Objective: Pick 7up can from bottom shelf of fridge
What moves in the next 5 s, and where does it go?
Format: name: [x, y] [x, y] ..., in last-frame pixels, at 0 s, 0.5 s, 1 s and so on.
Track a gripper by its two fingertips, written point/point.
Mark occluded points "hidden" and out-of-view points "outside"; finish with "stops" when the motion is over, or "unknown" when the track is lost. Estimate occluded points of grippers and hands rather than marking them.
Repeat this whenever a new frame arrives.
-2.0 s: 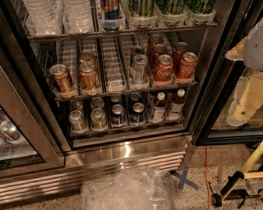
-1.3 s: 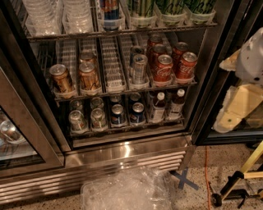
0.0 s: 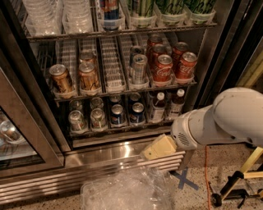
robot gripper: [142, 156]/[174, 119] [140, 147]/[174, 116] [134, 145]/[168, 116] [115, 147]/[152, 121] [97, 148]/[136, 125] [74, 146]/[115, 122] [68, 138]/[113, 116] [63, 144]/[109, 122] [59, 149]/[104, 127] [57, 152]/[102, 130] [60, 152]/[104, 132]

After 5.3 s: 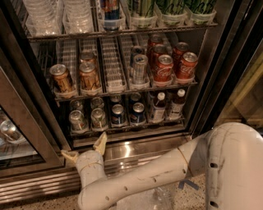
robot gripper: [62, 152]/[105, 132] [66, 147]/[110, 131] [71, 142]/[115, 130] [77, 139]/[109, 131] [80, 137]/[108, 130] [83, 134]/[108, 128] [84, 132]/[109, 125] [85, 129]/[110, 122] [87, 124]/[110, 117] [89, 119]/[110, 113] [90, 118]/[108, 113]

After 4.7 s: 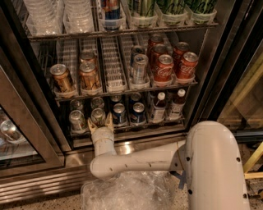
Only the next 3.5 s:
7up can: [99, 118] [99, 118] [98, 118] [98, 118] [97, 114] [95, 113] [95, 120] [96, 132]
7up can: [97, 106] [97, 106] [97, 106] [97, 106] [97, 107] [97, 110] [98, 117] [98, 117]
robot gripper: [89, 119]/[110, 113] [90, 118]/[108, 113] [90, 118]/[107, 114] [89, 118]/[106, 113] [87, 115]/[106, 111] [85, 116]/[105, 110] [84, 124]/[104, 117] [85, 137]/[106, 128]

